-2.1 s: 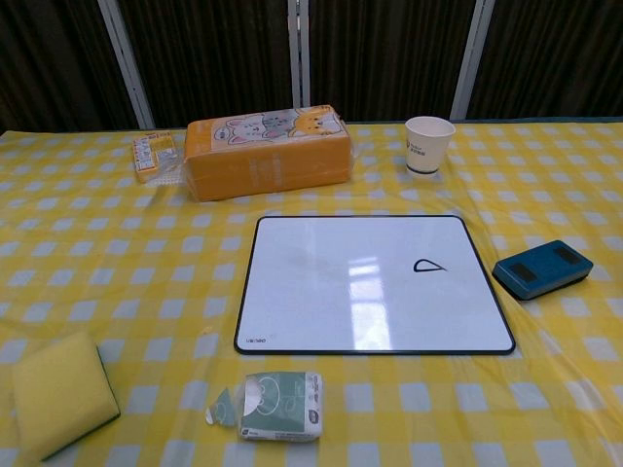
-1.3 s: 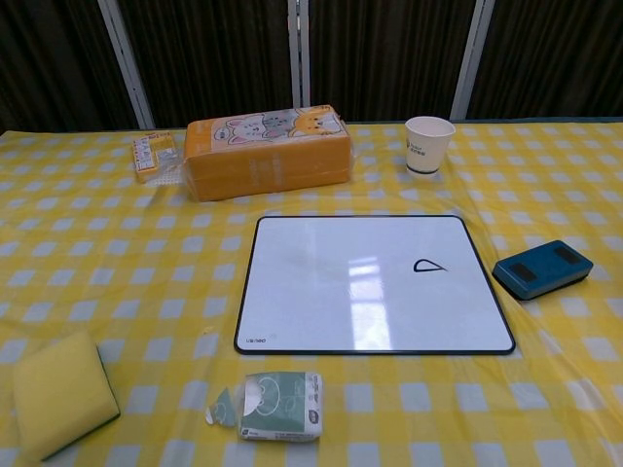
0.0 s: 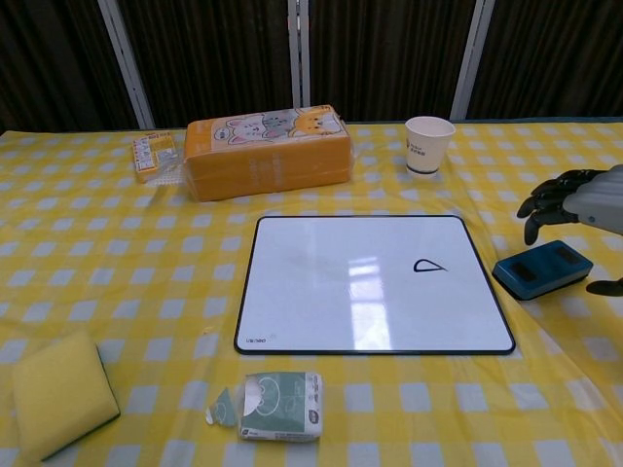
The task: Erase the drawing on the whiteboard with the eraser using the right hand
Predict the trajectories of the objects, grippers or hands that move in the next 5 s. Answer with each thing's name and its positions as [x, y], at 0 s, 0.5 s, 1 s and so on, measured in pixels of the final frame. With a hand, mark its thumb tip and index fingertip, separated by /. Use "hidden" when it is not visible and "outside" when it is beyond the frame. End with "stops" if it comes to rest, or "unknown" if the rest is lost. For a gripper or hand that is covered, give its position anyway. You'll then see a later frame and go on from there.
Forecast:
blue whiteboard eraser: [542, 270] [542, 270] [542, 270] [543, 270] [523, 248] [492, 227] [447, 233] [406, 247] [400, 258] [400, 270] [371, 283]
right robot hand: [588, 288]/[529, 242] [567, 283]/[511, 238] [560, 290]/[512, 251] [555, 287]/[514, 255] [534, 265]/[500, 229] [502, 244]/[473, 203] [457, 250]/[430, 206] [415, 265]/[388, 222] [407, 277]/[381, 236] [404, 288]/[377, 250] [374, 301]/[347, 263]

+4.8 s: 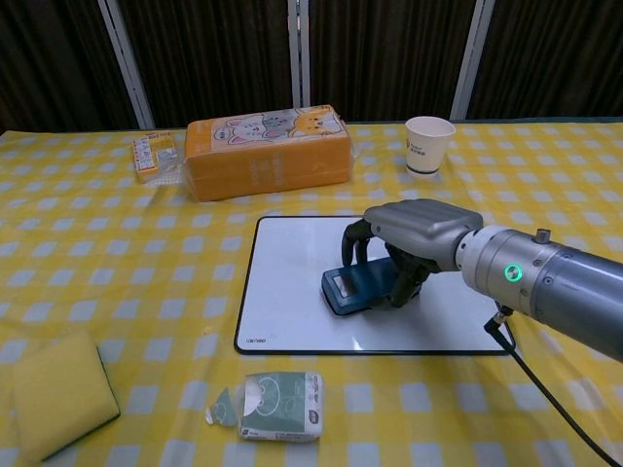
blue whiteboard eraser: [371, 285] [371, 279] [406, 258] [381, 274] [383, 271] [404, 263] [450, 249] [451, 214] [489, 219] [528, 238] [524, 255]
right robot hand: [375, 304]/[347, 266] [373, 298]/[347, 260] [410, 275]/[385, 239] [383, 293]/[357, 256] [386, 290]/[360, 252] [406, 281]/[382, 244] [450, 267]/[428, 231] [450, 232]/[429, 195] [490, 237]/[469, 200] [535, 253]/[509, 210] [560, 253]/[520, 187]

